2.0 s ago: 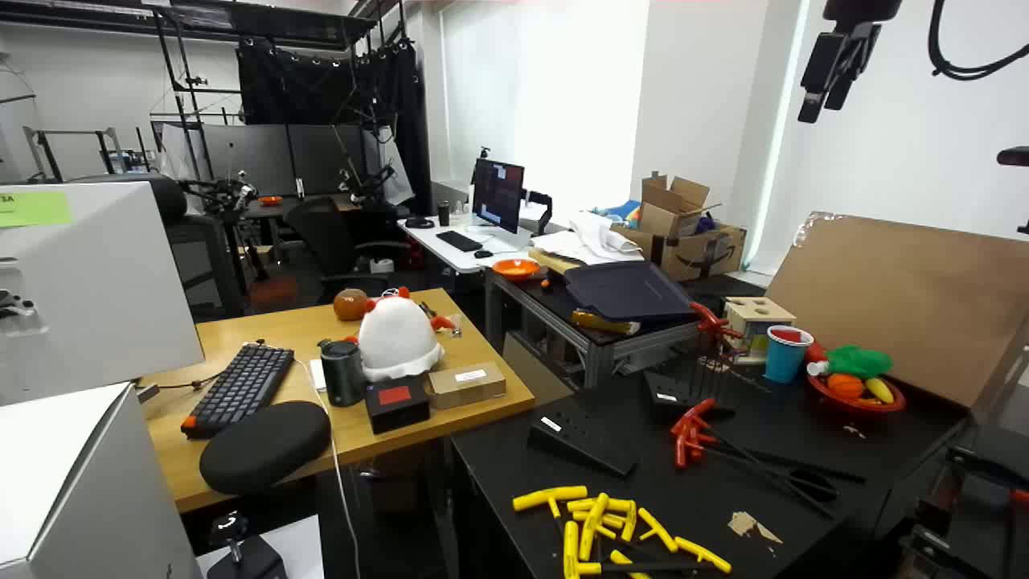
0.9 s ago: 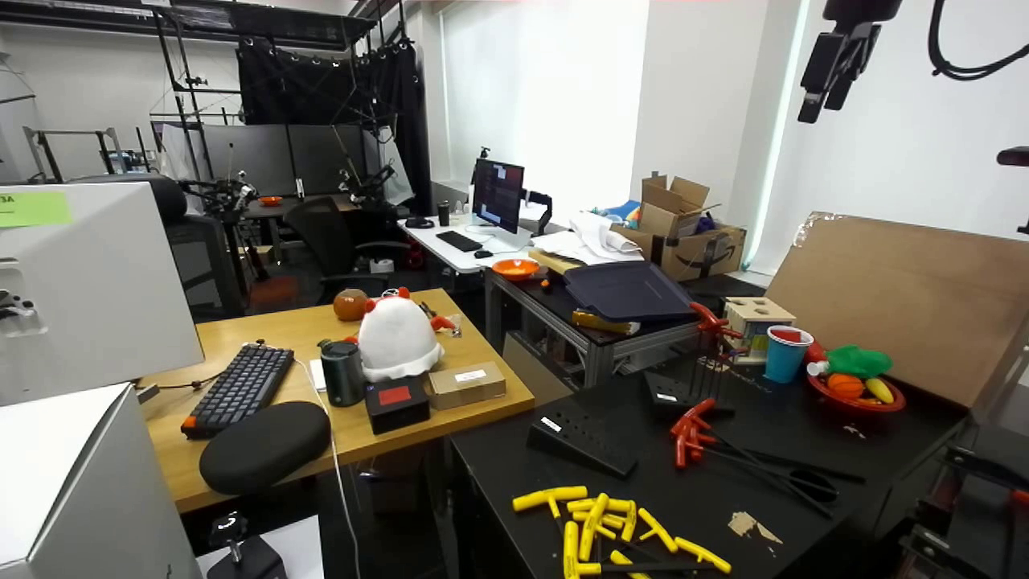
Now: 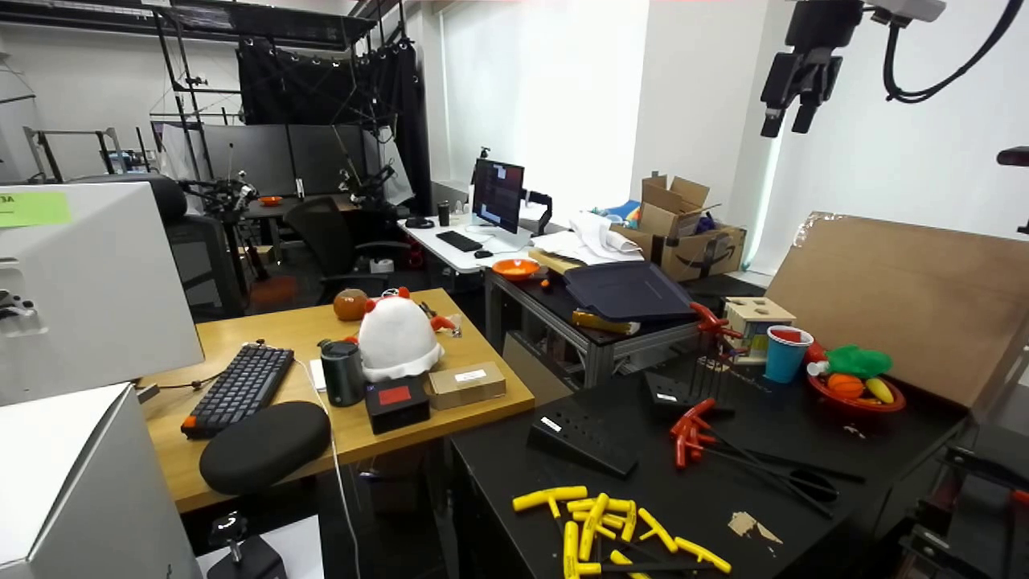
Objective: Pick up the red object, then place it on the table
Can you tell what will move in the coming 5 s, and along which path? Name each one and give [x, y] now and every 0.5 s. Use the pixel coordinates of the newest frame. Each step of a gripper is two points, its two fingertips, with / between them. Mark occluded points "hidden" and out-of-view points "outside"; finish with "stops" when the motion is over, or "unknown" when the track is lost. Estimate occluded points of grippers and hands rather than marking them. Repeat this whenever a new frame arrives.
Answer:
gripper: [796, 132]/[768, 136] [766, 156]/[734, 157] [743, 180]/[707, 180] [731, 202]/[692, 202] [730, 228]/[690, 228] [727, 251]/[686, 251] [732, 281]/[692, 281] [733, 295]/[693, 295] [723, 303]/[684, 304] [722, 308]/[683, 309] [719, 314]/[686, 314]

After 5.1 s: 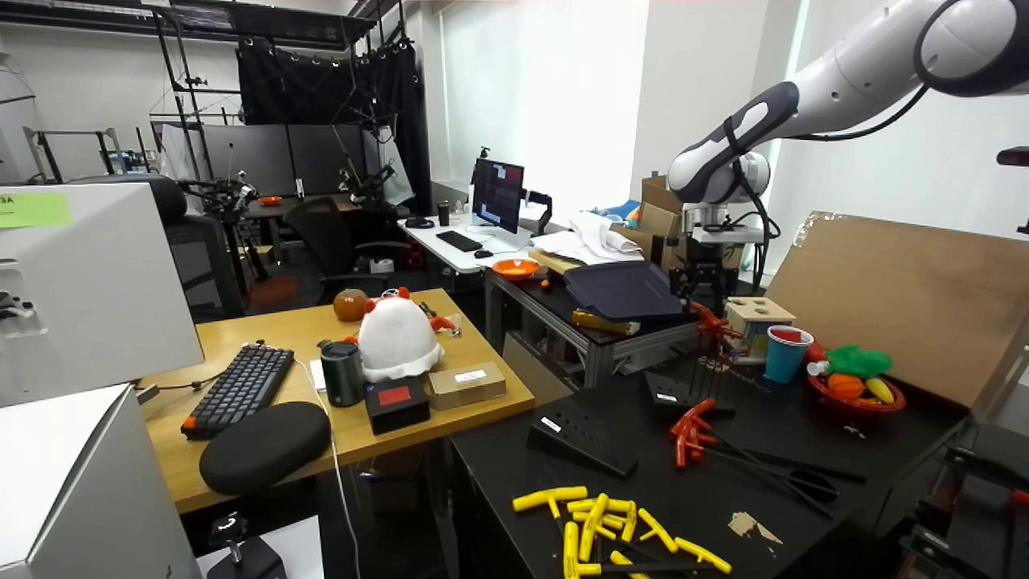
red T-handle hex key: [699, 338] [702, 339] [698, 335] [698, 327] [702, 313] [707, 287] [726, 279] [744, 290] [761, 315] [765, 319] [770, 322]
gripper: [717, 315]/[687, 315] [705, 317]/[697, 317] [700, 310]/[692, 310] [700, 301]/[691, 301] [703, 287]/[695, 288] [707, 258]/[698, 258] [724, 254]/[715, 255] [739, 266]/[731, 268] [753, 296]/[745, 299] [760, 305]/[753, 309] [766, 306]/[758, 310]

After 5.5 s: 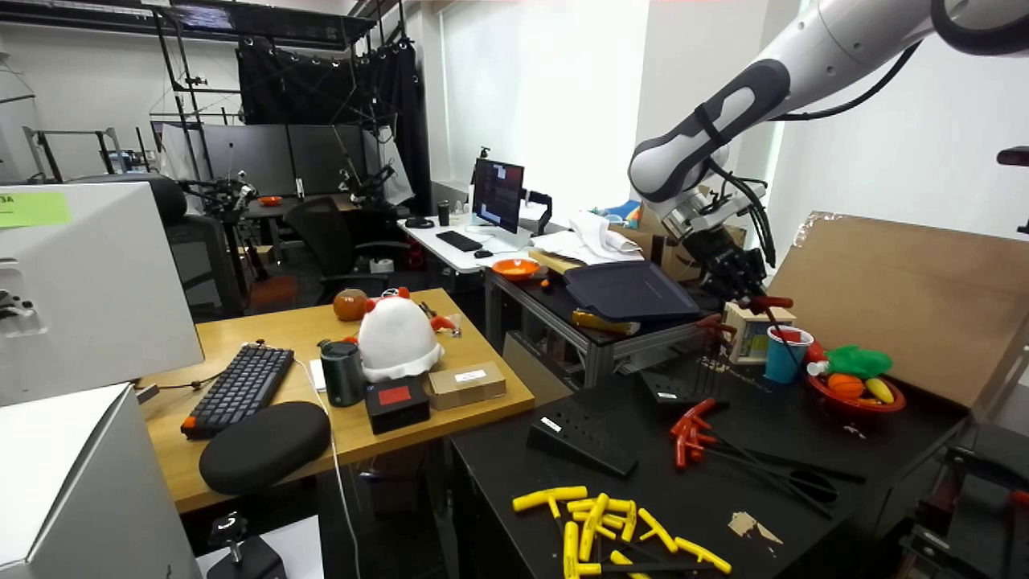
red T-handle hex key: [775, 325] [782, 325] [783, 328] [781, 329] [772, 341] [768, 351] [752, 349] [750, 350] [748, 351] [701, 443] [695, 447]
gripper: [766, 308]/[759, 313] [770, 309]/[764, 315] [770, 312]/[764, 318] [766, 312]/[761, 317] [752, 326]/[746, 332] [748, 338]/[743, 346] [732, 336]/[728, 343] [727, 335]/[723, 341] stops

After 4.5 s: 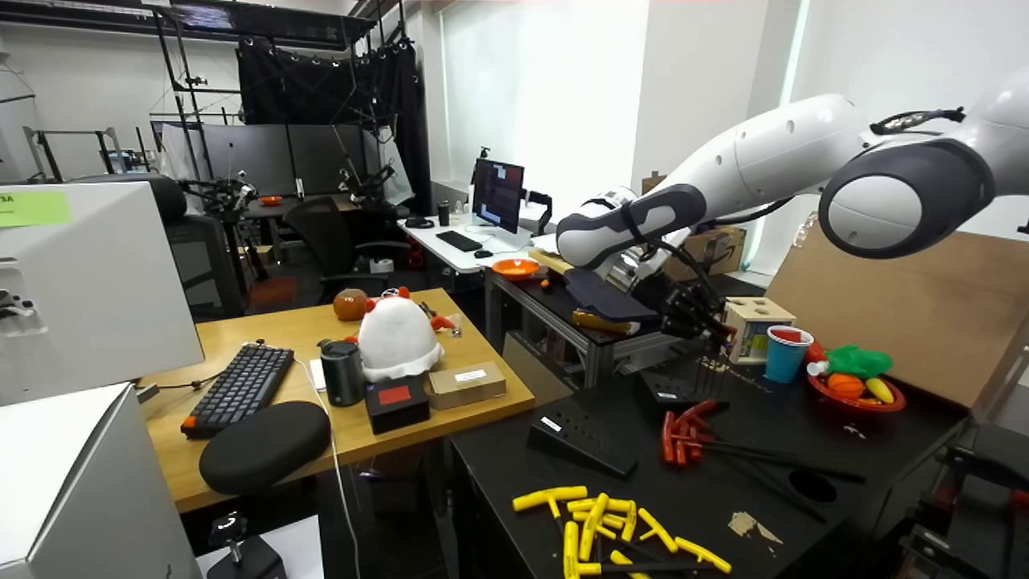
red T-handle hex key: [701, 442] [695, 447] [691, 439] [689, 437] [686, 433] stops
gripper: [727, 336]/[722, 344] [724, 337]/[724, 338] [709, 318]/[707, 320] [697, 275]/[677, 285] [682, 244]/[651, 255] [681, 230]/[649, 239] [697, 213]/[663, 218] [705, 194]/[671, 195] [706, 183]/[671, 181] stops

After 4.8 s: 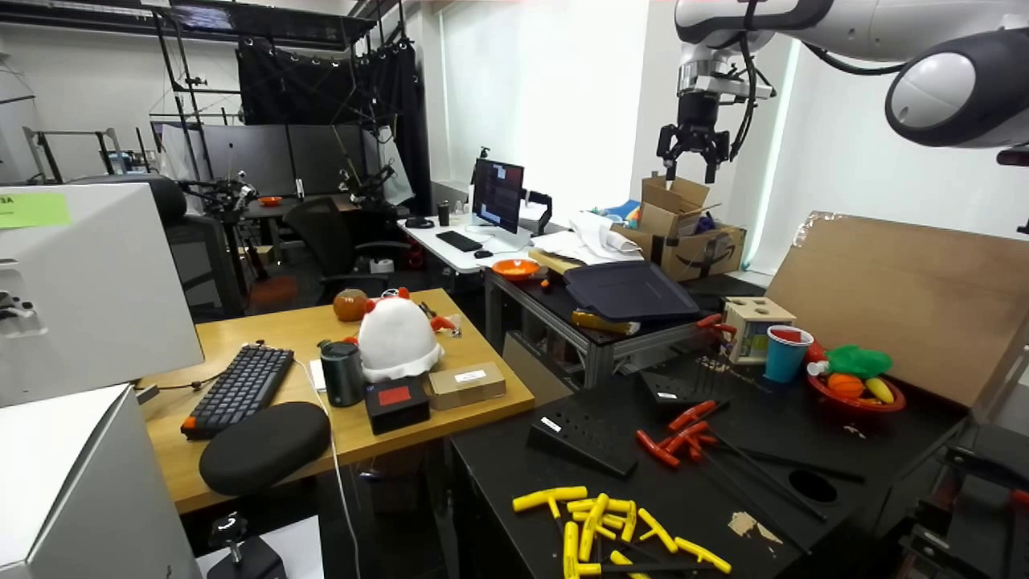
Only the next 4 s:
gripper: [707, 183]/[671, 180] [706, 184]/[671, 181] [693, 185]/[660, 182] [686, 184]/[654, 181] [695, 199]/[663, 196] [709, 204]/[676, 201] [734, 200]/[699, 196] [751, 181]/[715, 178] [754, 156]/[718, 152]

